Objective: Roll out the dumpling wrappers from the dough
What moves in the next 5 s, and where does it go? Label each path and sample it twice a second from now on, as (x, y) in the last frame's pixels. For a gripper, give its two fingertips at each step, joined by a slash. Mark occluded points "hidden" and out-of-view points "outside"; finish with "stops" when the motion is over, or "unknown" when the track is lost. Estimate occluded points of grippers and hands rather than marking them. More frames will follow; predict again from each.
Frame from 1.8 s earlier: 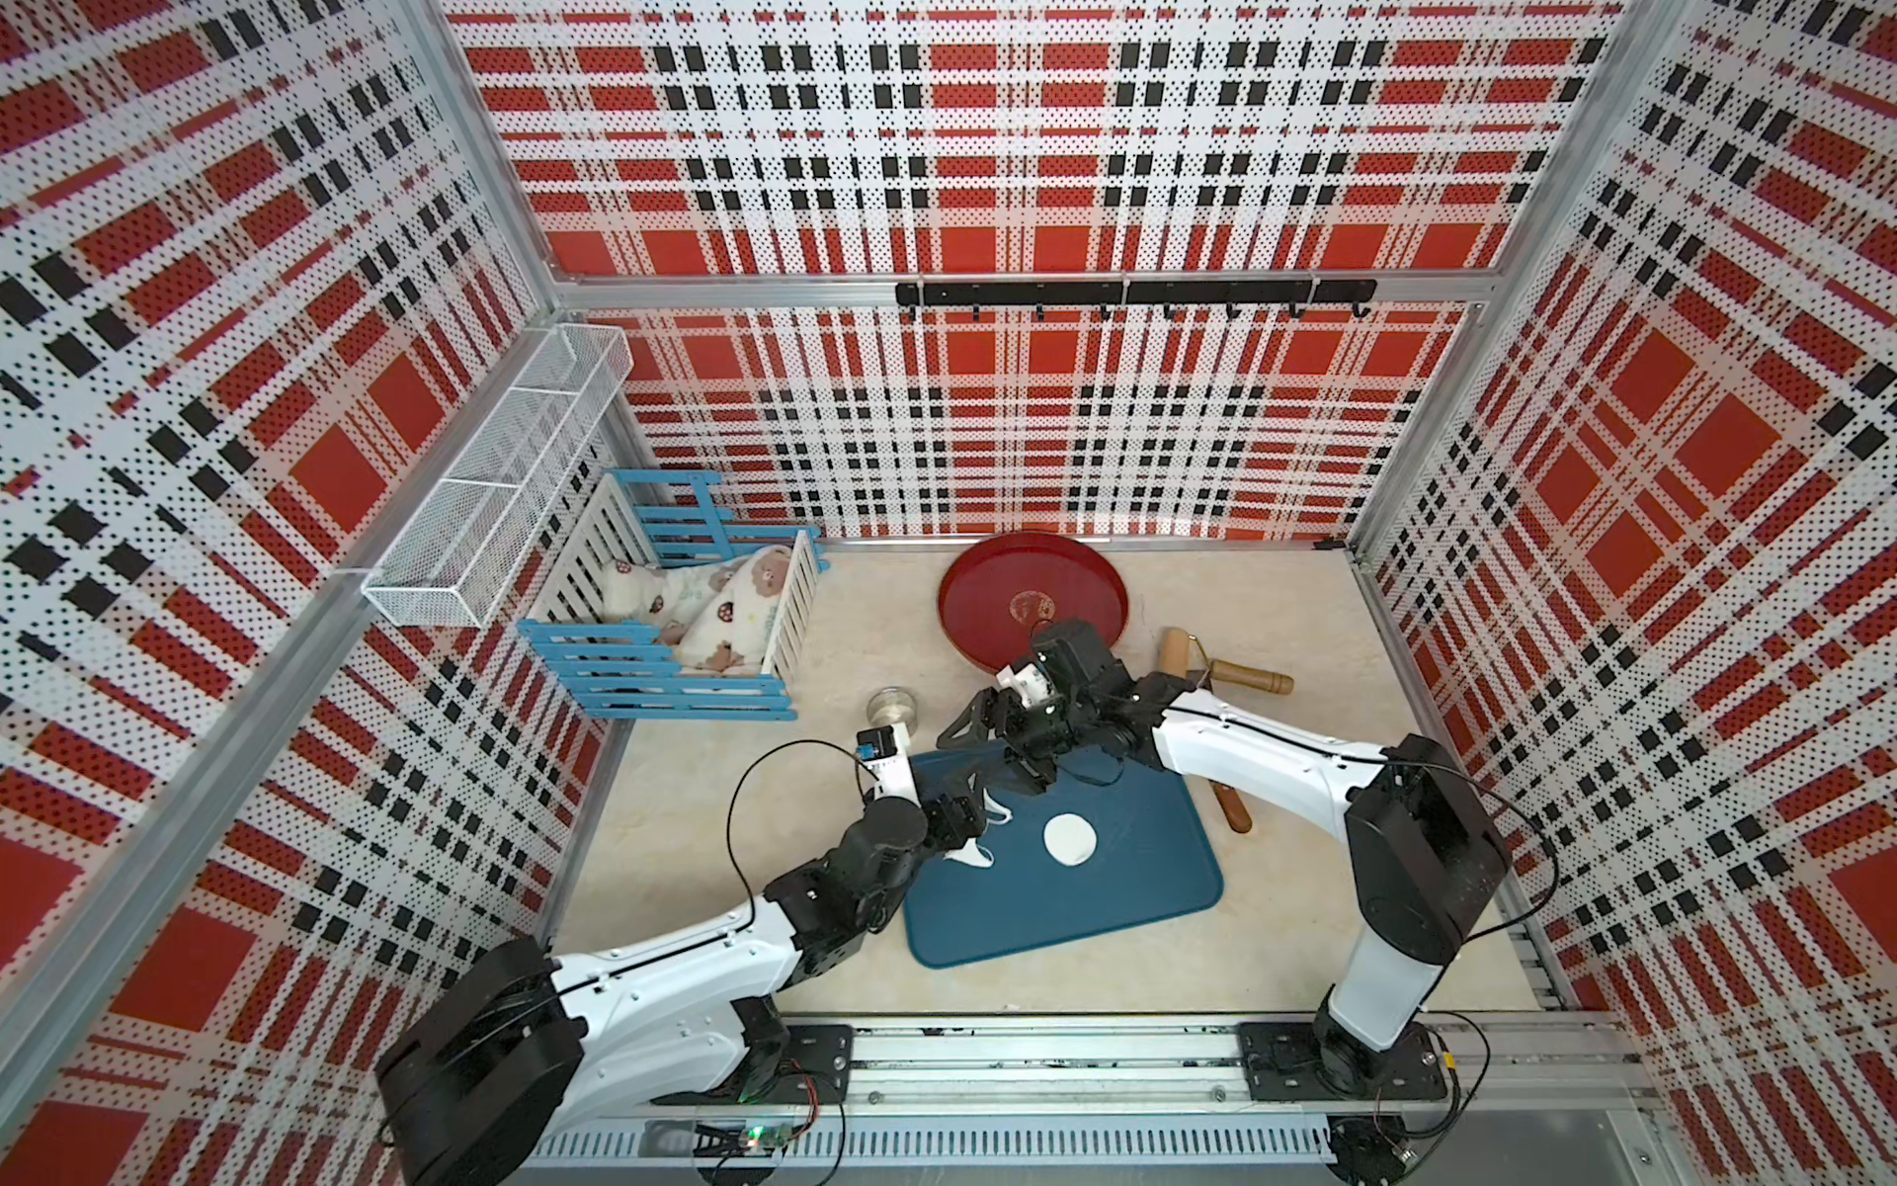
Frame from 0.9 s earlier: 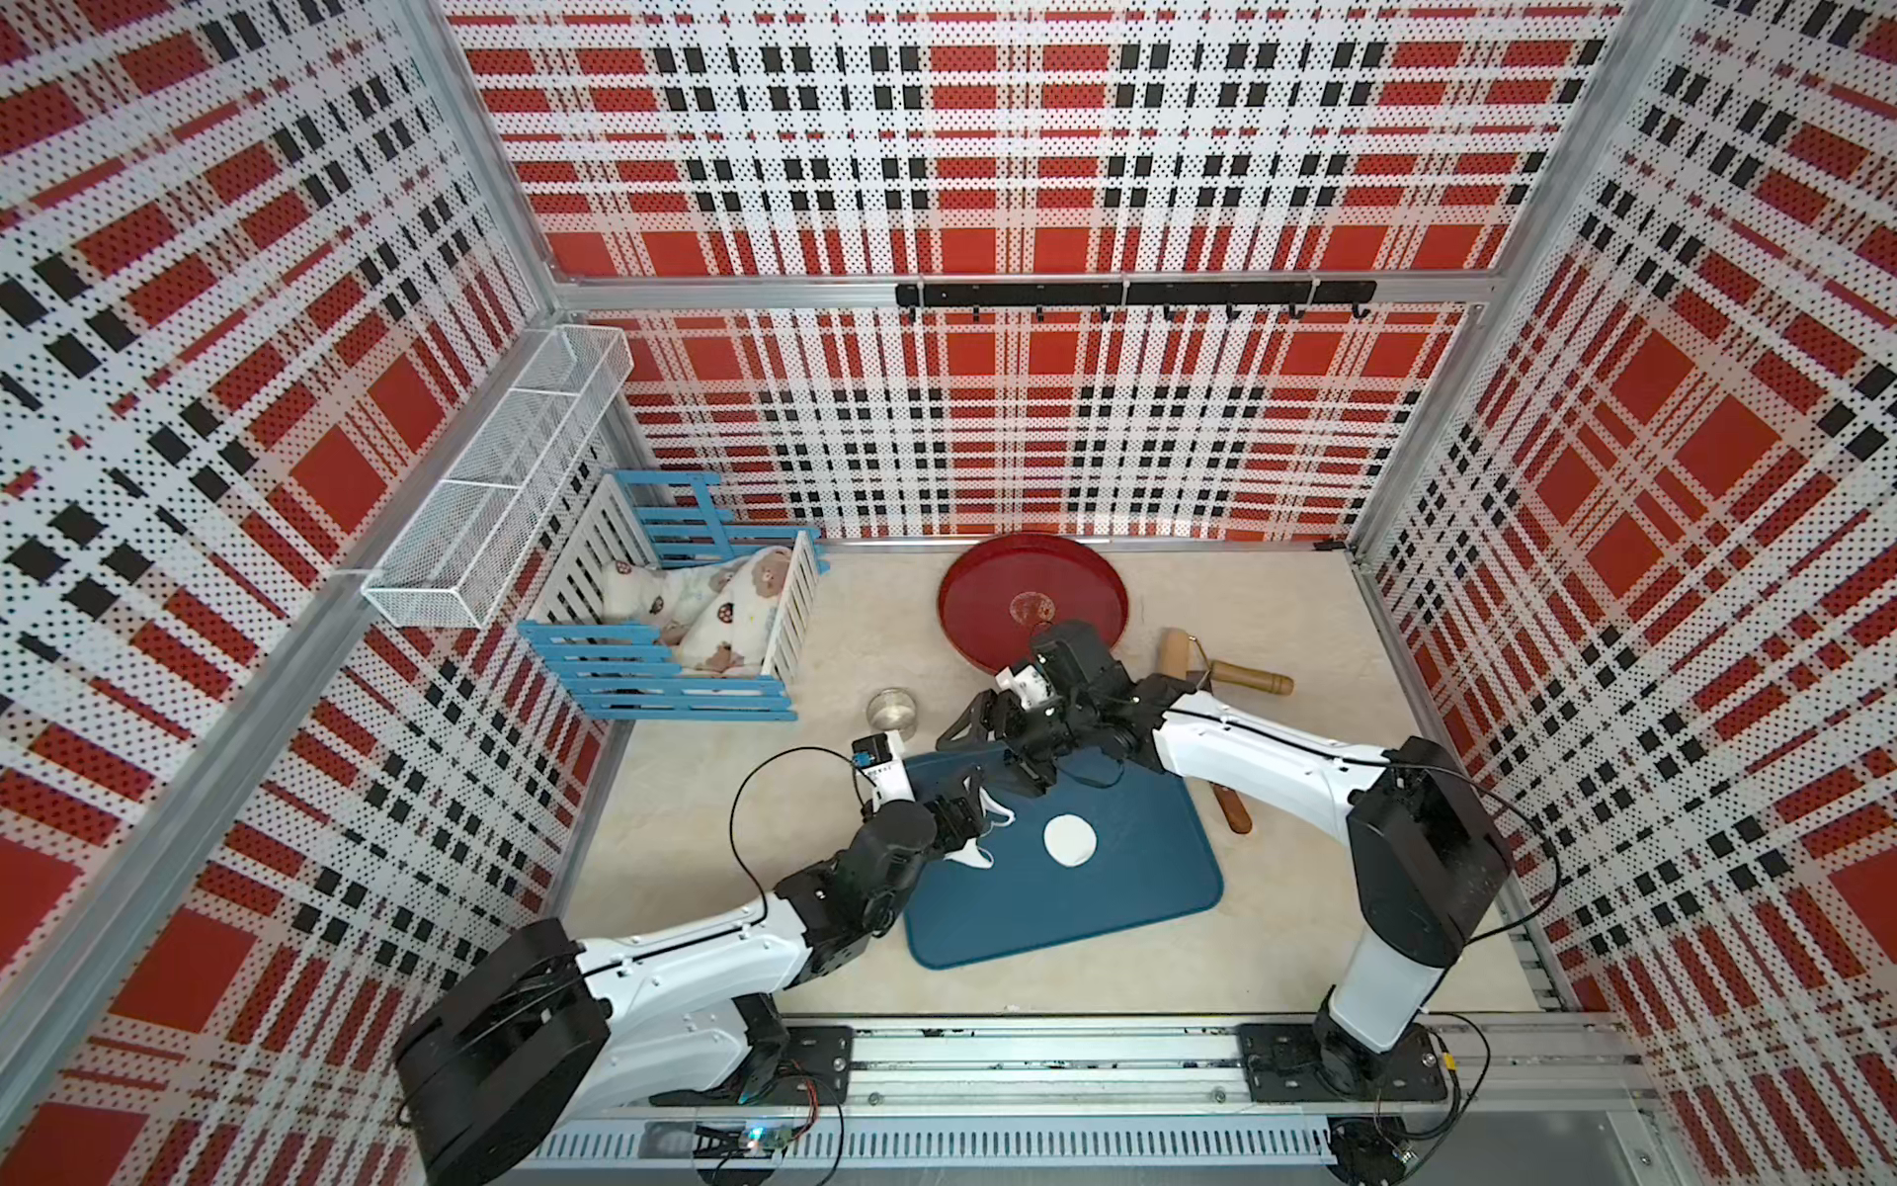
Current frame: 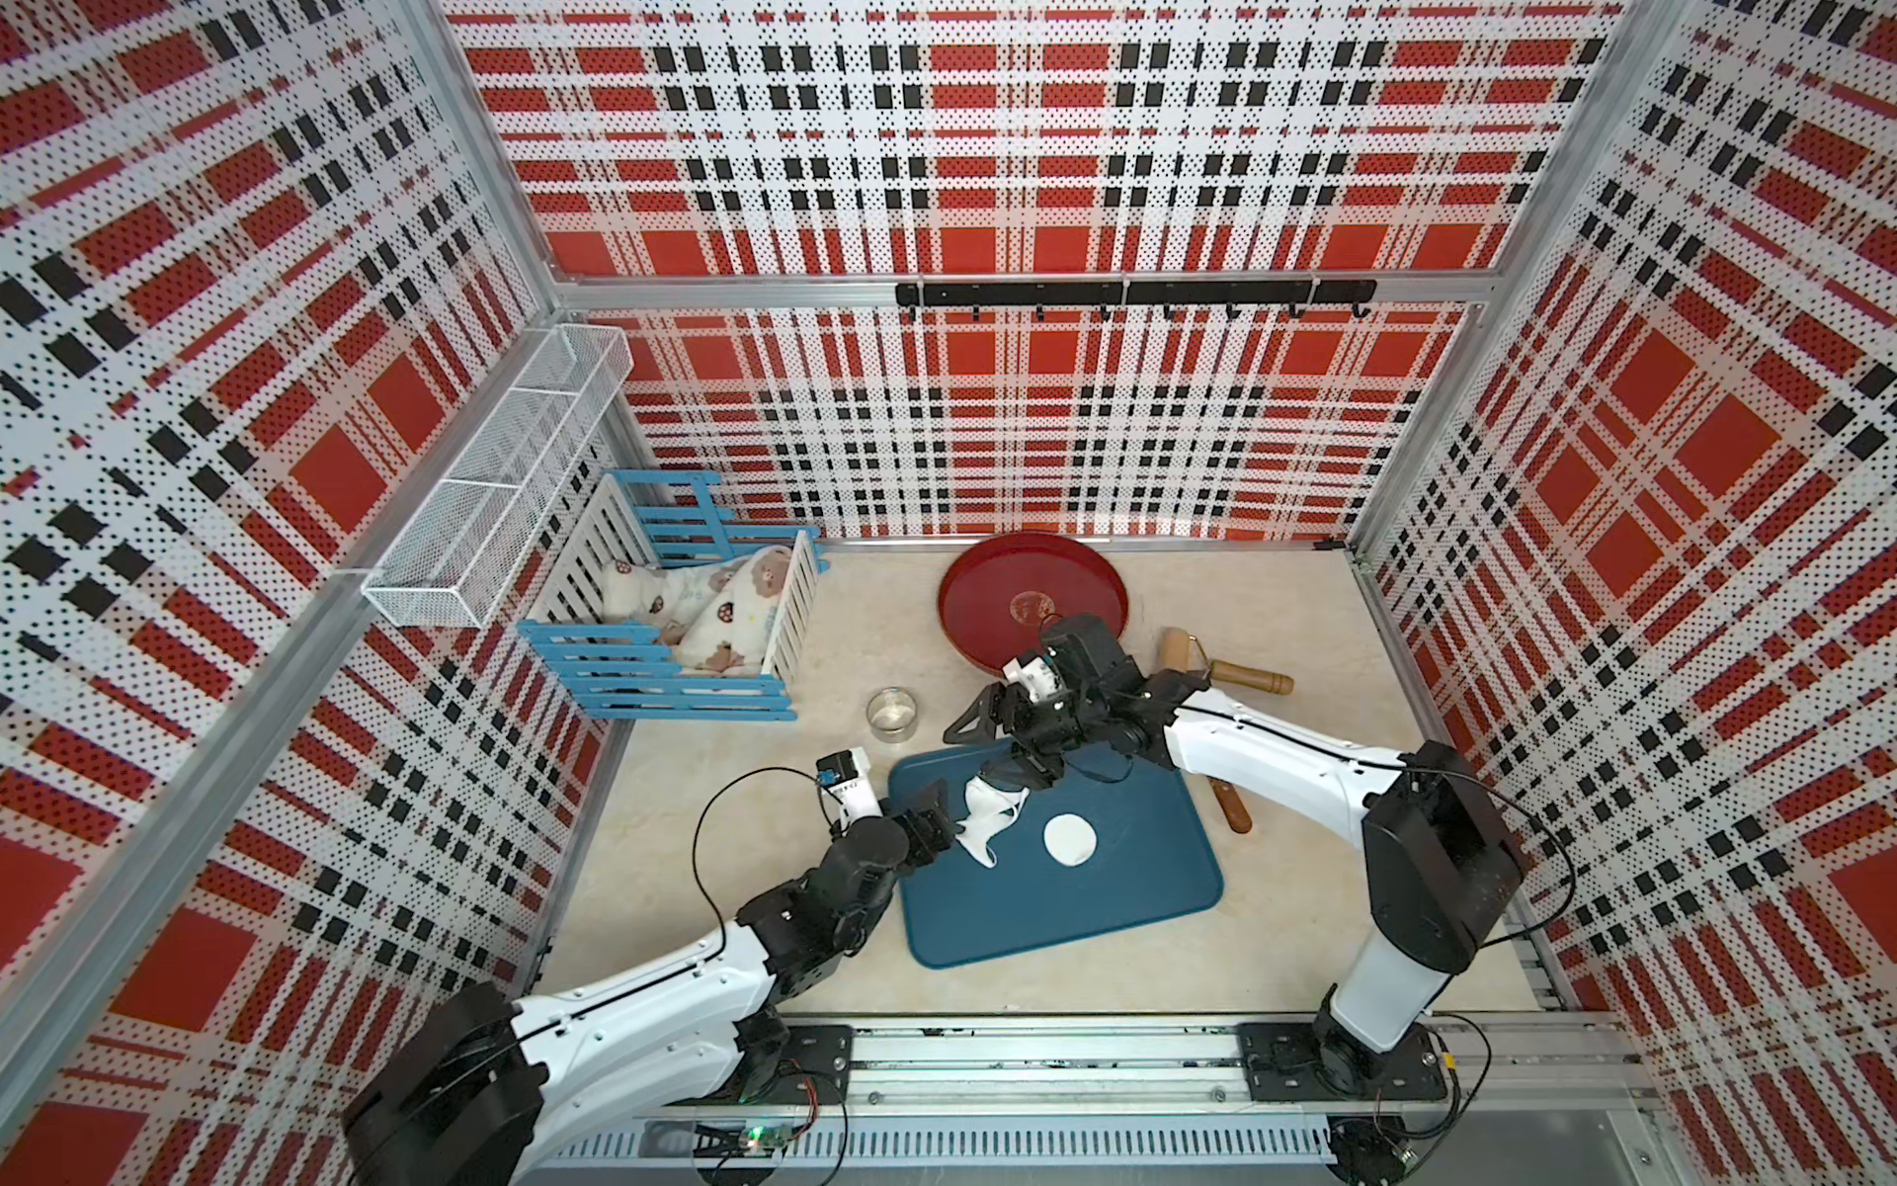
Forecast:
metal spatula with wooden handle: (1203, 750) (1203, 750) (1203, 750) (1203, 750) (1211, 750) (1217, 750) (1223, 750) (1225, 737) (1183, 677) (1051, 652) (1005, 676)
robot's left gripper: (888, 802)/(942, 783) (885, 791)/(938, 776) (886, 795)/(939, 781) (887, 798)/(940, 784) (885, 798)/(938, 785) (884, 798)/(937, 784) (887, 790)/(939, 776) (892, 783)/(945, 769) (898, 775)/(951, 762) (912, 727)/(955, 711) (933, 700)/(959, 682)
robot's right gripper: (948, 737)/(983, 769) (1012, 701)/(1050, 718) (1187, 726)/(1237, 747) (1213, 775)/(1253, 786) (1215, 804)/(1244, 810) (1217, 806)/(1238, 810) (1233, 801)/(1254, 805) (1240, 786)/(1261, 790) (1214, 744)/(1234, 748) (1111, 737)/(1126, 731) (1066, 770)/(1080, 757)

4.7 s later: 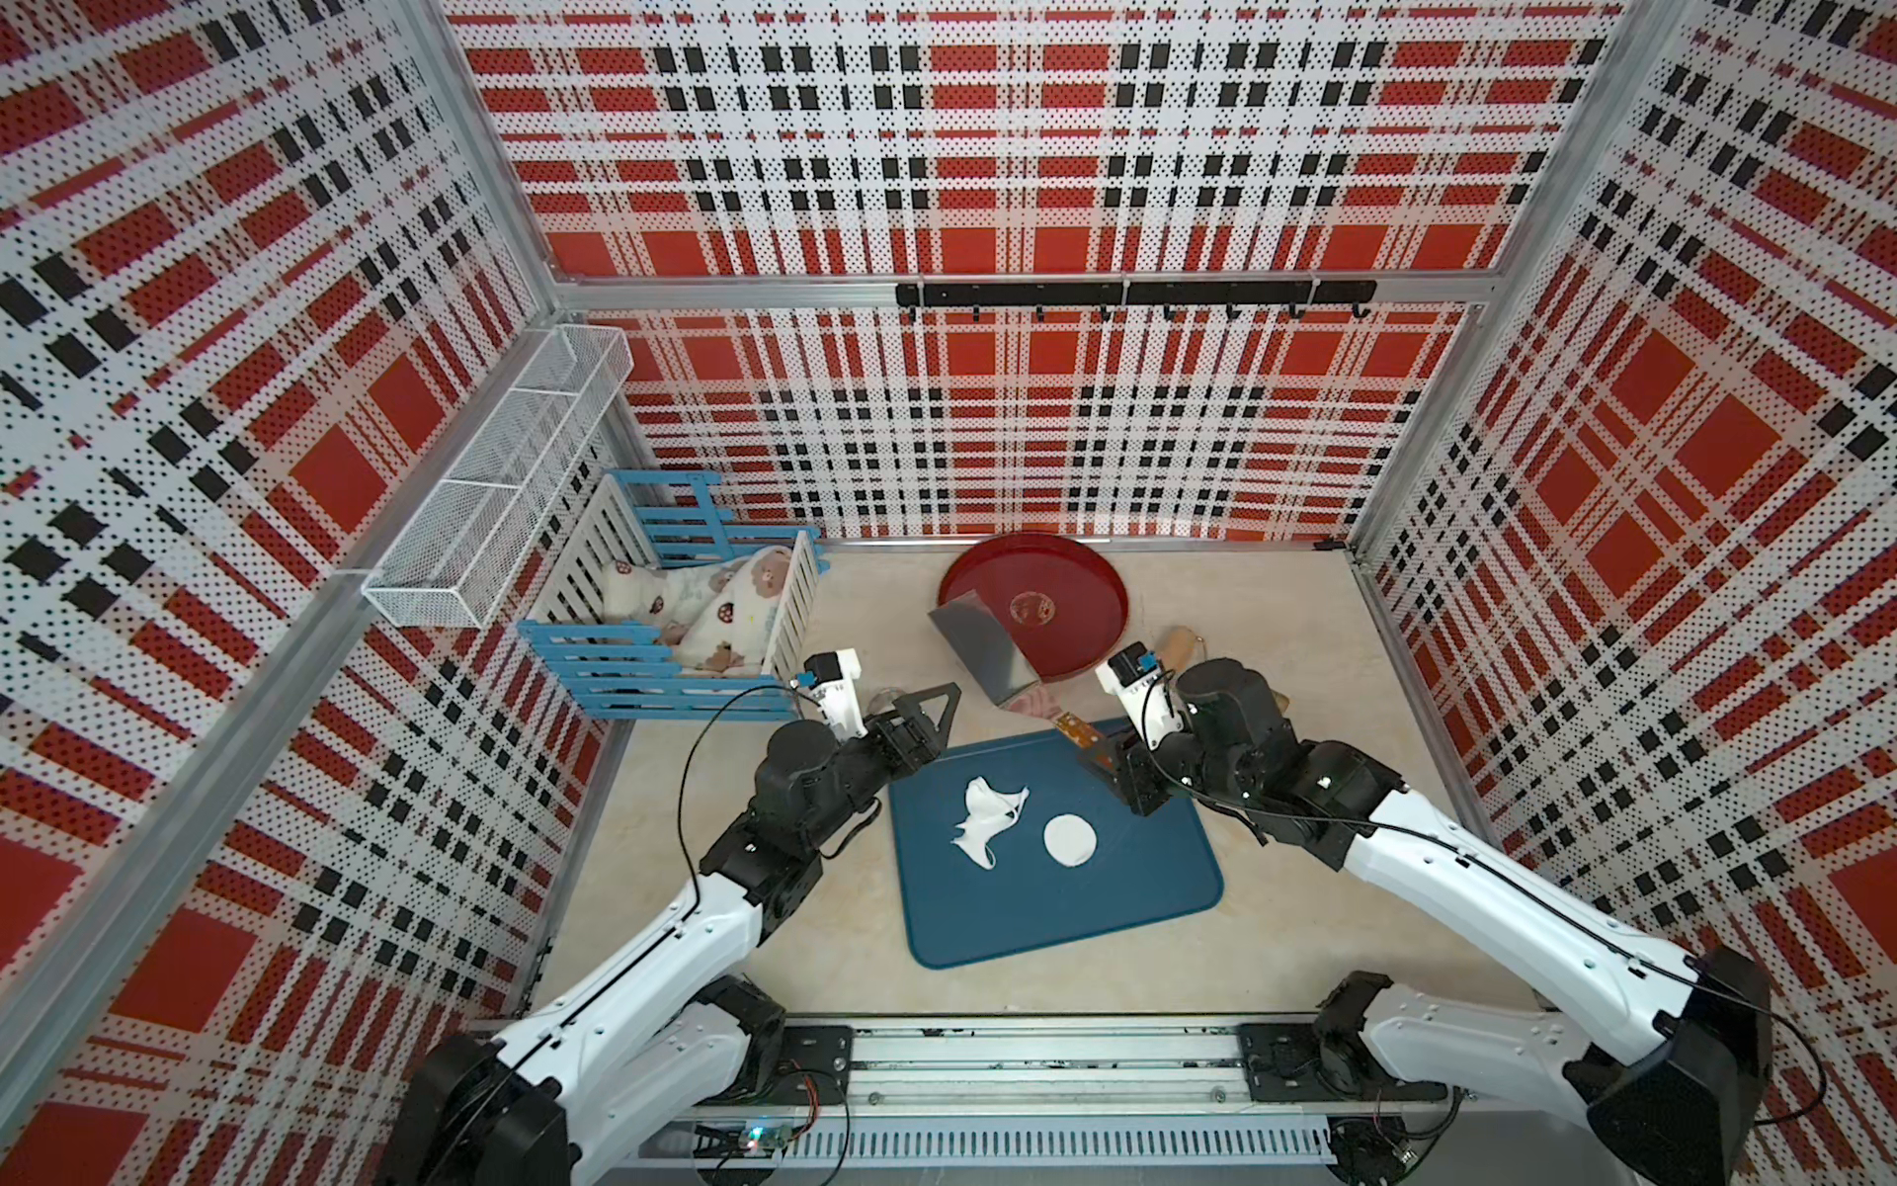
metal spatula with wooden handle: (1011, 670) (1001, 680) (990, 690) (984, 693) (963, 689) (923, 662) (914, 617) (943, 579) (957, 566) (1001, 586) (1069, 618)
robot's left gripper: (920, 709)/(957, 691) (935, 694)/(953, 679) (946, 684)/(954, 677) (951, 675)/(952, 674) (933, 687)/(933, 686) (868, 661)/(869, 660) (860, 631)/(860, 630) (891, 604)/(891, 602) (909, 595)/(909, 594) (919, 598)/(918, 597) (926, 638)/(918, 619)
robot's right gripper: (1082, 756)/(1097, 746) (1066, 772)/(1080, 758) (1066, 776)/(1079, 762) (1068, 778)/(1081, 763) (1062, 750)/(1122, 709) (1094, 675)/(1151, 678) (1058, 636)/(1094, 647) (1035, 565)/(1065, 576) (1030, 516)/(1053, 525) (1036, 519)/(1042, 521) (1053, 538)/(1059, 541)

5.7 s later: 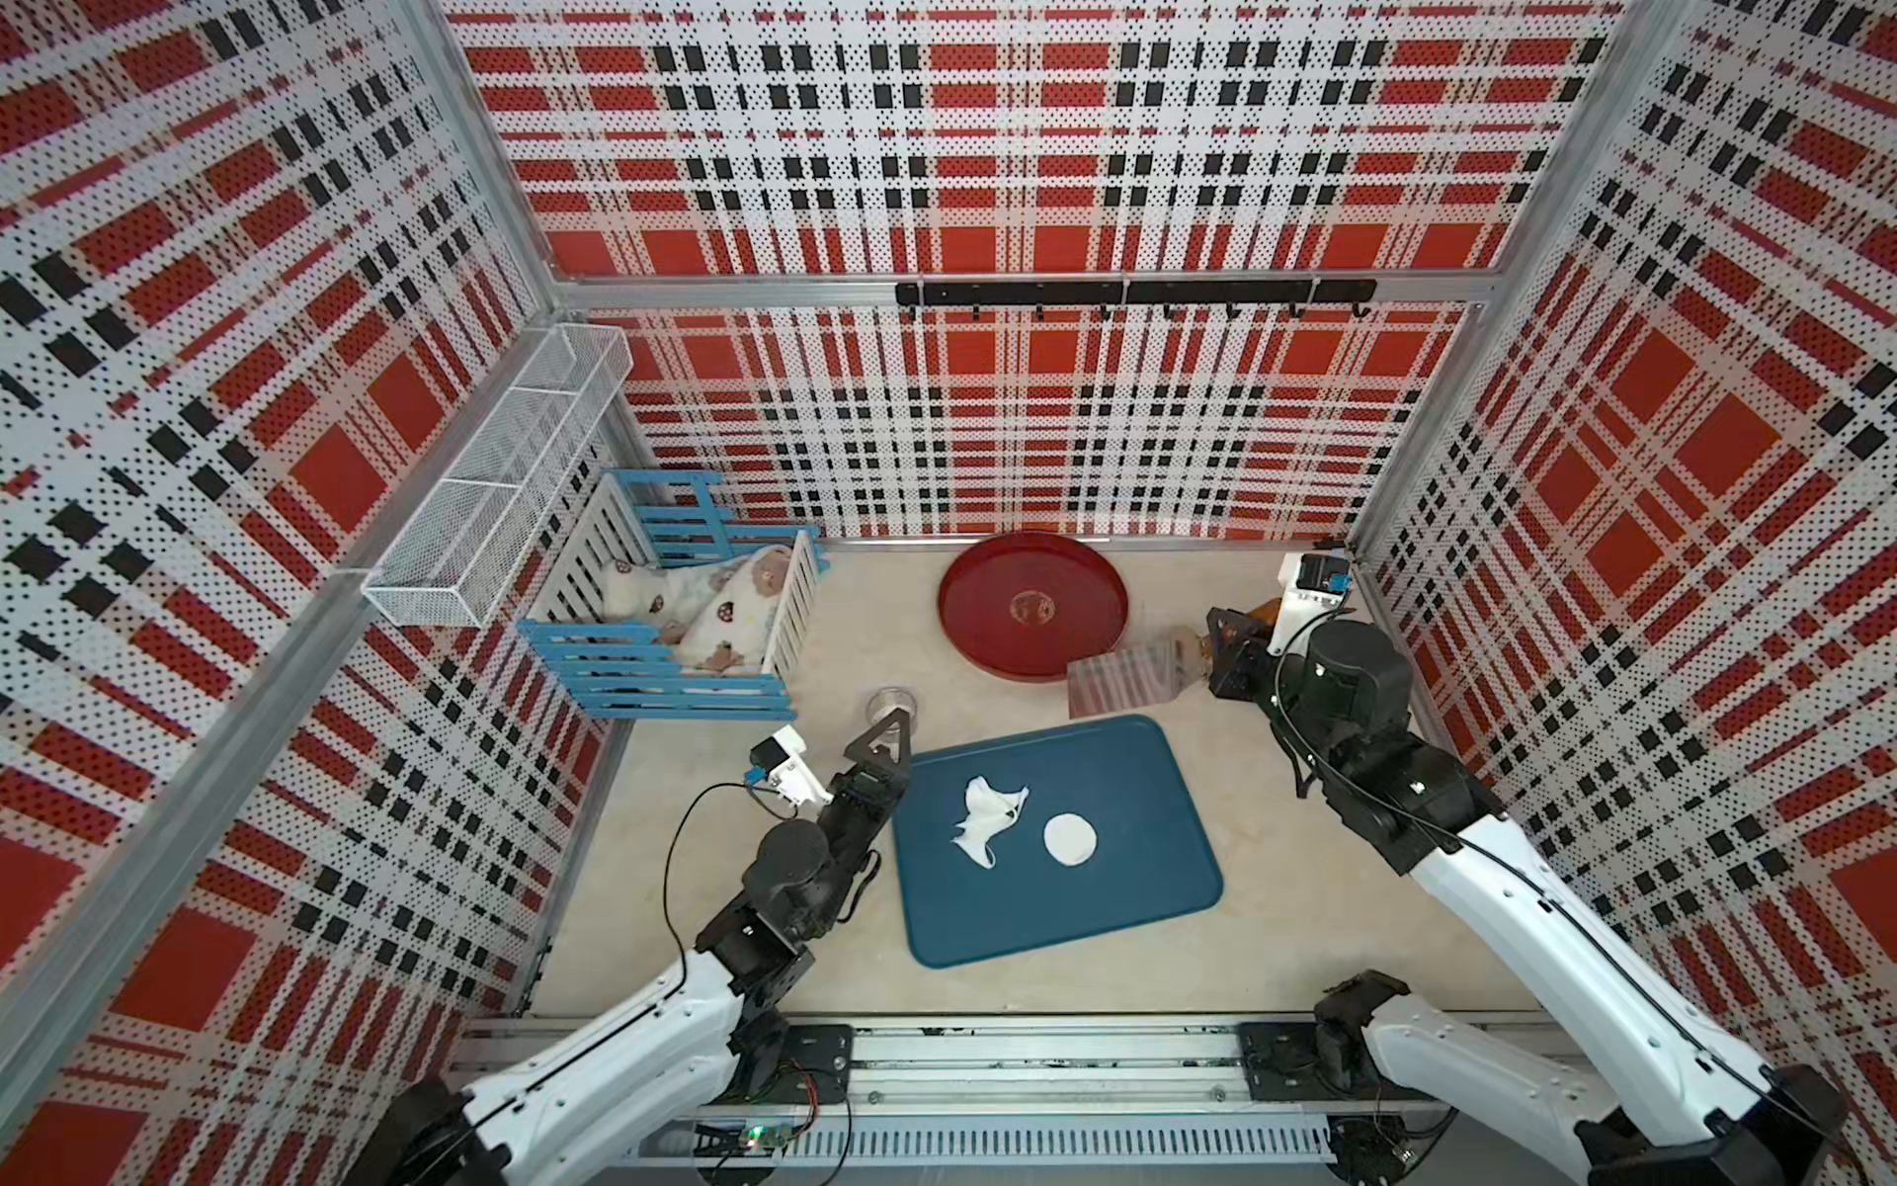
metal spatula with wooden handle: (1165, 664) (1174, 722) (1183, 780) (1181, 792) stops
robot's left gripper: (885, 748)/(905, 714) (867, 822)/(920, 785) (875, 844)/(933, 810) (888, 852)/(947, 821) stops
robot's right gripper: (1213, 614)/(1223, 616) (1215, 683)/(1225, 683) (1213, 712)/(1224, 712) (1213, 719)/(1224, 719) stops

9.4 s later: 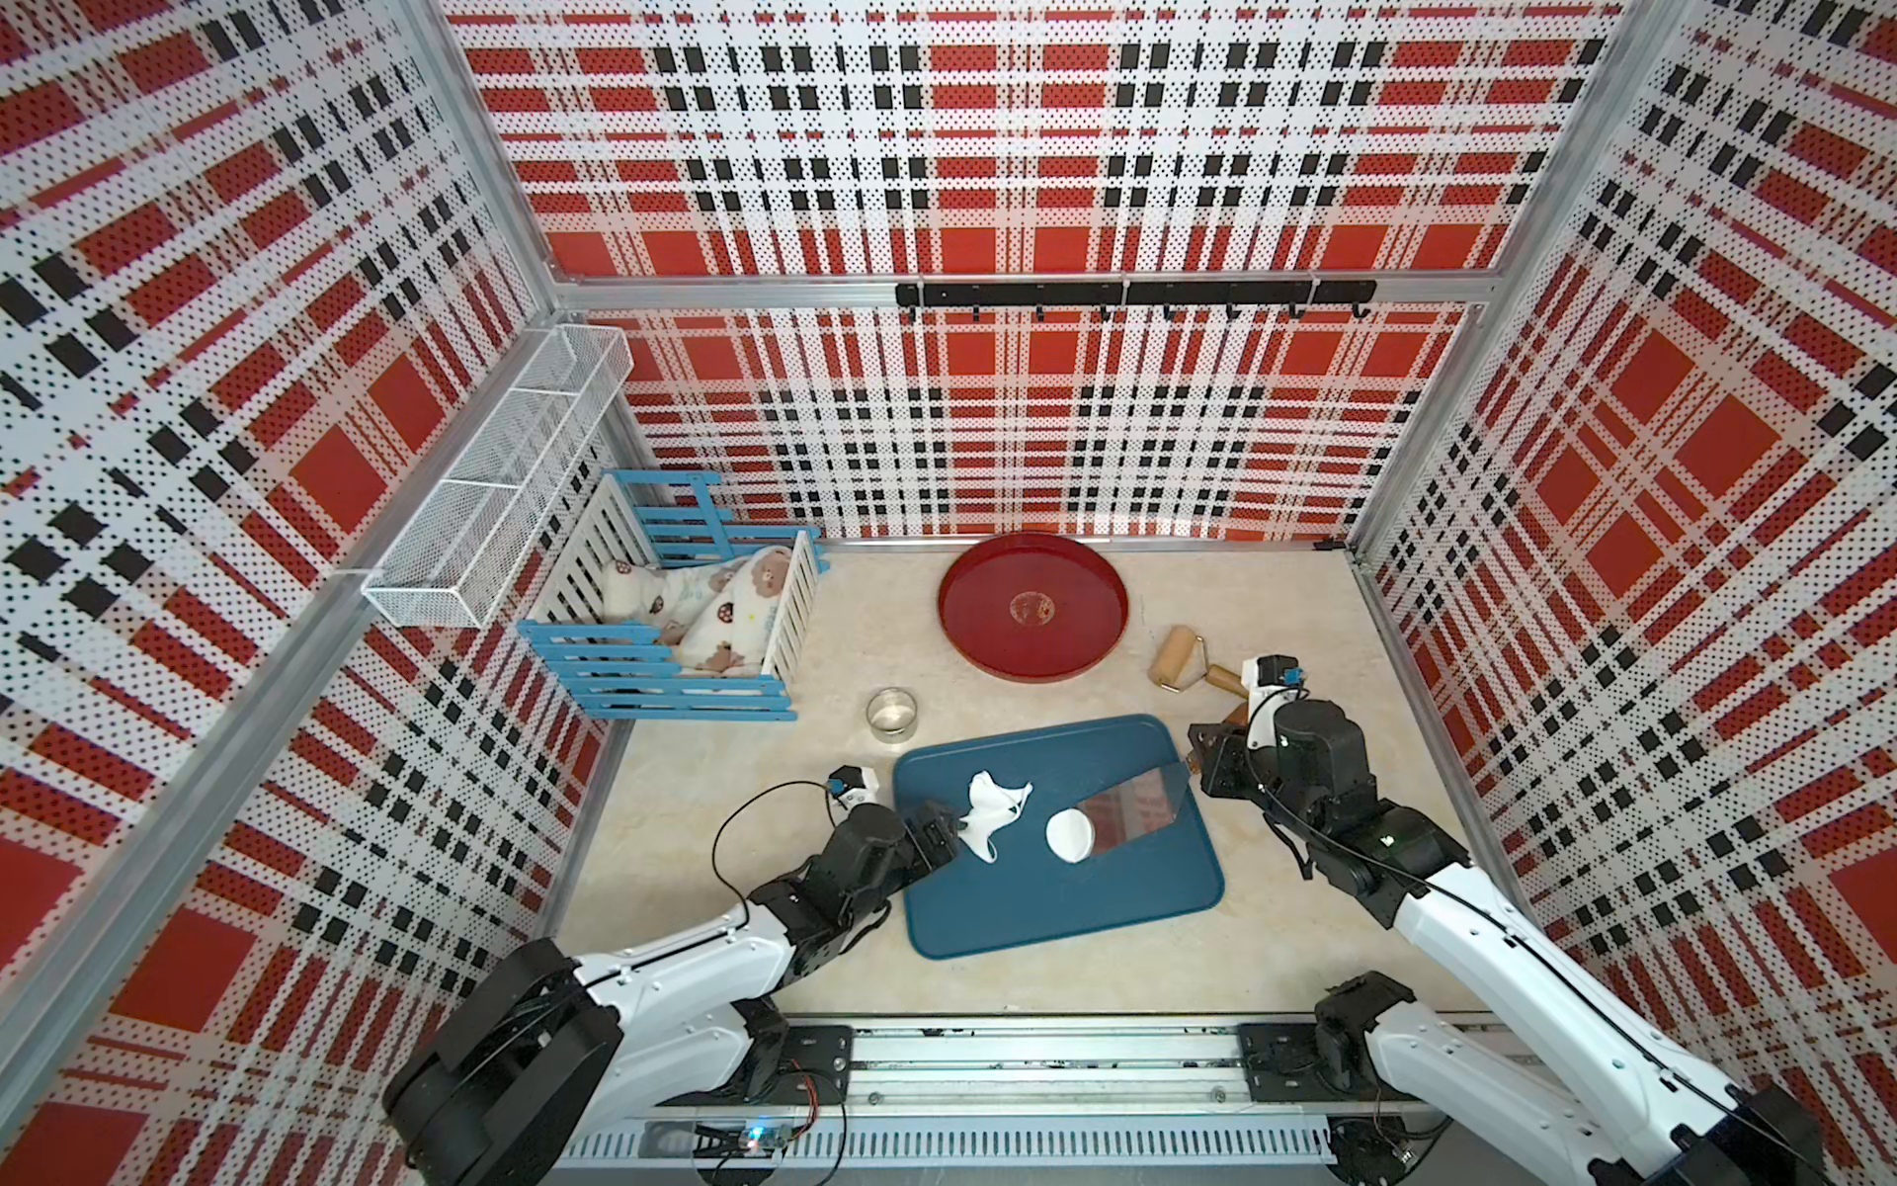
metal spatula with wooden handle: (1153, 792) (1153, 792) (1153, 792) (1153, 789) (1153, 789) (1147, 752) (1140, 706) (1112, 626) (1074, 569) (1071, 578) (1085, 590)
round white dough wrapper: (1070, 836) (1070, 836) (1070, 836) (1068, 834) (1067, 833) (1056, 794) (1041, 745) (1027, 654) (1005, 595) (1011, 603) (1029, 617)
robot's left gripper: (902, 847)/(956, 816) (902, 847)/(956, 816) (902, 847)/(956, 816) (902, 847)/(956, 816) (902, 847)/(956, 816) (902, 847)/(956, 816) (882, 844)/(934, 808) (862, 830)/(916, 797) stops
robot's right gripper: (1191, 731)/(1201, 732) (1192, 731)/(1201, 732) (1194, 730)/(1203, 732) (1197, 730)/(1206, 731) (1198, 729)/(1207, 730) (1199, 725)/(1208, 726) (1194, 661)/(1203, 663) (1175, 565)/(1183, 569) (1131, 503)/(1139, 508) (1129, 517)/(1137, 521) (1139, 536)/(1148, 540)

